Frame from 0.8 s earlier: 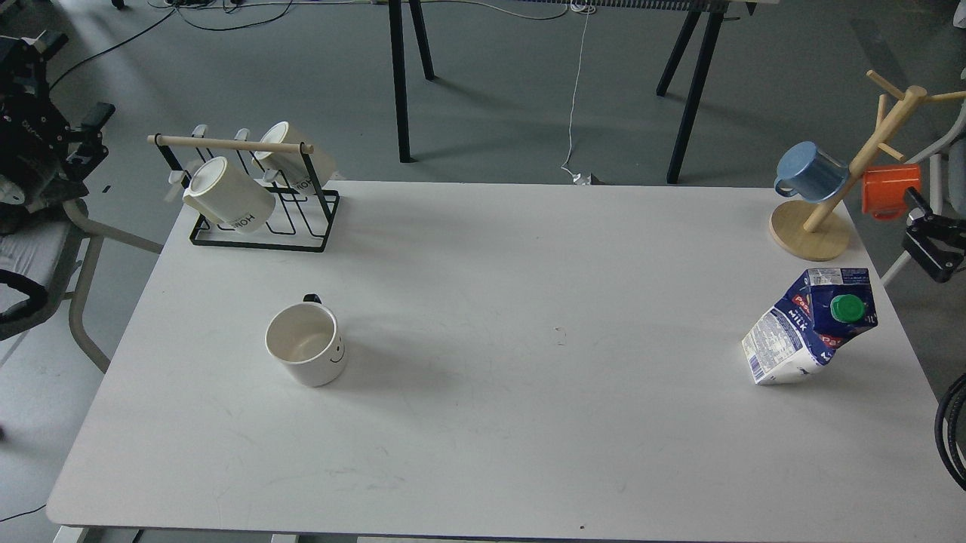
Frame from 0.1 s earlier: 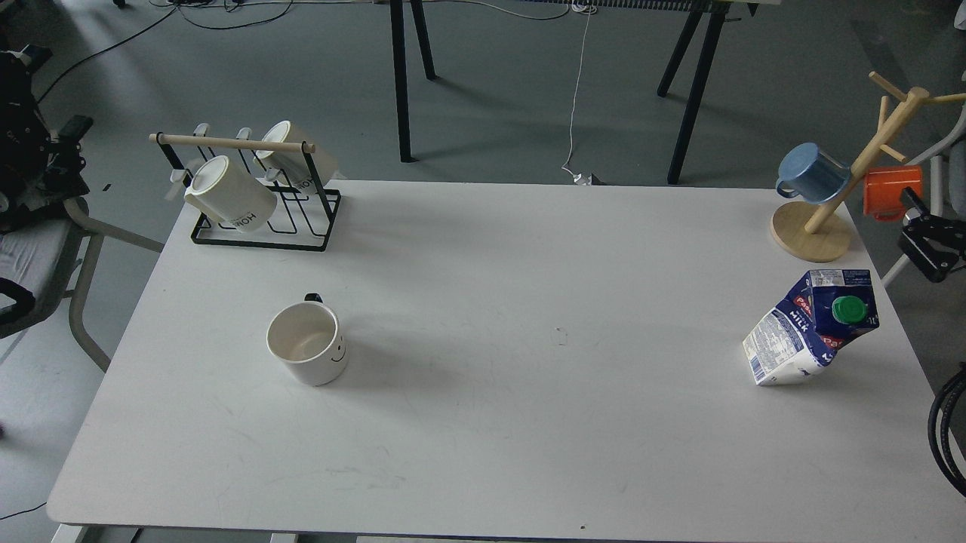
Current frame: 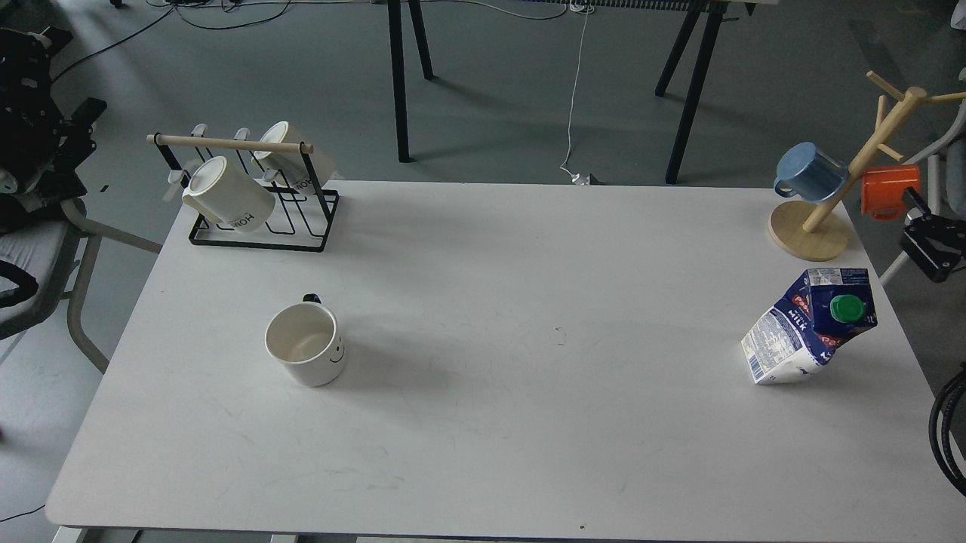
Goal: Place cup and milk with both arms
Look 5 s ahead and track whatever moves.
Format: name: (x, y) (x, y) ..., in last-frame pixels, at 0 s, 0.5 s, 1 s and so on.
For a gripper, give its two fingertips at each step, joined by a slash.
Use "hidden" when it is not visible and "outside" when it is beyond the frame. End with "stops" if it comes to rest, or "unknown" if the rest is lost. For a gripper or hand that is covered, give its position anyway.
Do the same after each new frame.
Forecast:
white smiley mug with black handle: (306, 342) (306, 342) (306, 342) (306, 342) (306, 342) (306, 344) (339, 314) (441, 331) (492, 346) stops
robot's left gripper: (77, 39)/(105, 103) (249, 173)/(204, 175) (277, 283)/(233, 267) (309, 317)/(269, 298) (306, 326)/(277, 312) (289, 321)/(289, 321) (321, 289)/(321, 289) (471, 281)/(470, 281) (490, 325)/(481, 319) (492, 294)/(459, 285) (309, 32)/(328, 86)
robot's right gripper: outside/(908, 192) outside/(916, 203) outside/(913, 214) outside/(914, 213) outside/(915, 213) outside/(918, 216) outside/(931, 222) outside outside outside outside

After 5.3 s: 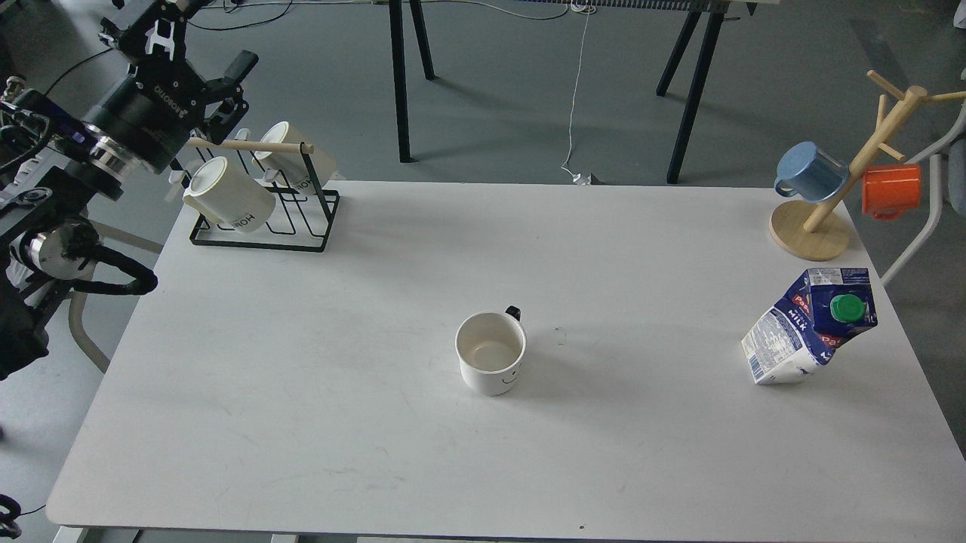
blue and white milk carton with green cap: (807, 326) (807, 326) (807, 326) (807, 326) (804, 325) (744, 310) (637, 297) (569, 321) (564, 329) stops
robot's left gripper: (224, 23)/(264, 82) (238, 52)/(273, 110) (256, 65)/(285, 121) (265, 79)/(292, 135) (268, 90)/(293, 145) (273, 107)/(295, 160) (274, 108)/(297, 162) (273, 110)/(296, 164) (277, 118)/(298, 171) stops
robot's right gripper: outside (948, 403)/(877, 408) (841, 381)/(780, 390) (841, 349)/(781, 358) (817, 316)/(782, 321) (763, 303)/(748, 307) (632, 301)/(618, 307) (566, 321)/(552, 329) (576, 322)/(546, 340) (604, 330)/(553, 360) (686, 370)/(633, 409)

